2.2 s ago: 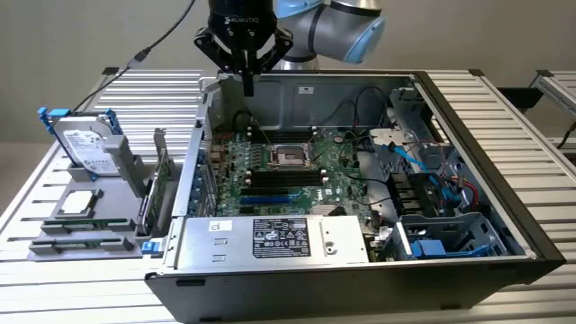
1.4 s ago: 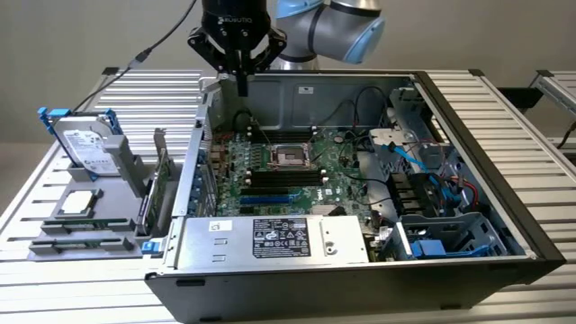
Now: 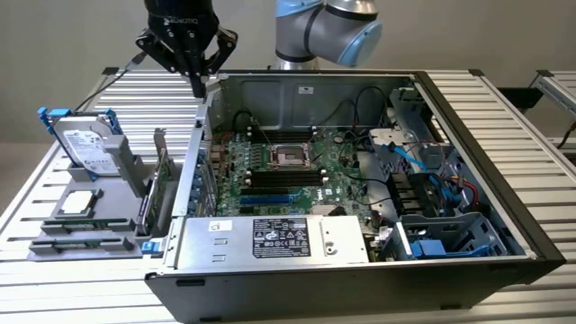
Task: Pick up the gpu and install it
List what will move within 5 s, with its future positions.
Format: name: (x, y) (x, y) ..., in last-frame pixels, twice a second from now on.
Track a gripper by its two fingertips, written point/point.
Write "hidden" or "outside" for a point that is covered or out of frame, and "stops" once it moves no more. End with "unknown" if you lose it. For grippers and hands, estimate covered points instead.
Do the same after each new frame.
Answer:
gripper: (200, 94)/(200, 94) (185, 96)/(184, 96) (169, 99)/(168, 99) (152, 104)/(152, 104) (138, 111)/(137, 111) (135, 113)/(134, 113) (135, 113)/(134, 113) (135, 113)/(134, 113) (135, 113)/(134, 113) (135, 113)/(134, 113) (142, 113)/(127, 112)

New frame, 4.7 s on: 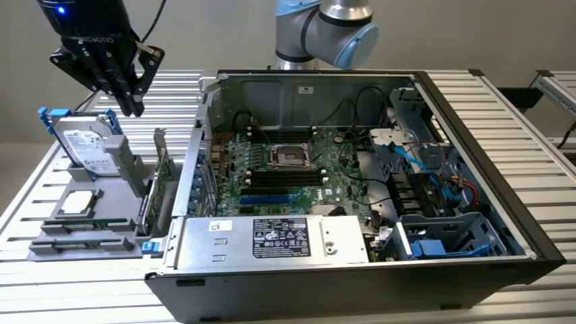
gripper: (137, 113)/(132, 113) (144, 114)/(125, 113) (147, 118)/(124, 118) (147, 124)/(125, 124) (146, 130)/(124, 129) (146, 137)/(123, 136) (147, 143)/(124, 143) (147, 149)/(125, 149) (148, 155)/(126, 155) (152, 161)/(124, 161) (152, 167)/(125, 167)

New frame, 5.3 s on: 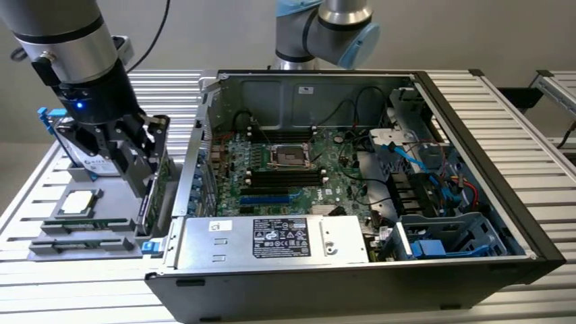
gripper: (153, 170)/(126, 170) (154, 174)/(127, 175) (155, 178)/(129, 179) (158, 182)/(132, 182) (161, 185)/(135, 185) (163, 186)/(138, 187) (164, 189)/(139, 189) stops

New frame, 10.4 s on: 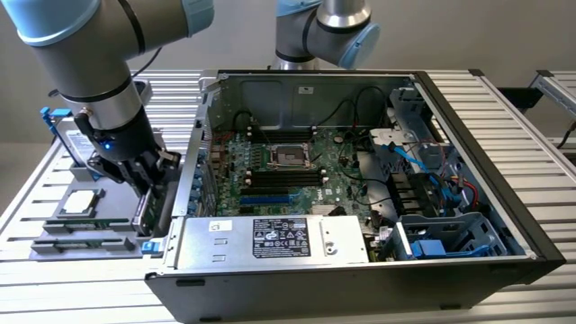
green graphics card: (151, 191) (150, 189) (149, 187) (146, 181) (143, 174) (141, 166) (138, 157) (137, 146) (139, 135) (143, 125) (151, 114)
gripper: (158, 194)/(148, 194) (157, 191)/(146, 191) (155, 189)/(145, 188) (153, 183)/(142, 183) (149, 176)/(139, 176) (145, 167)/(134, 166) (142, 156)/(131, 156) (141, 145)/(129, 145) (144, 133)/(132, 132) (149, 120)/(135, 119) (157, 106)/(143, 106)

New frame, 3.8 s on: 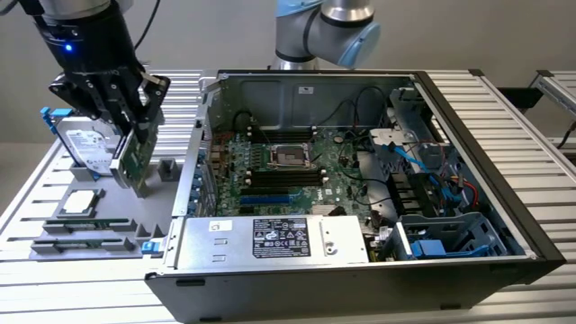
green graphics card: (138, 140) (142, 129) (148, 119) (156, 108) (167, 100) (179, 96) (193, 94) (209, 92) (226, 92) (241, 93) (256, 94)
gripper: (143, 138)/(130, 138) (147, 125)/(134, 125) (153, 111)/(139, 111) (163, 99)/(149, 98) (175, 92)/(161, 91) (188, 88)/(174, 87) (202, 86)/(188, 84) (218, 85)/(204, 83) (235, 84)/(221, 83) (253, 84)/(240, 83) (263, 88)/(249, 86)

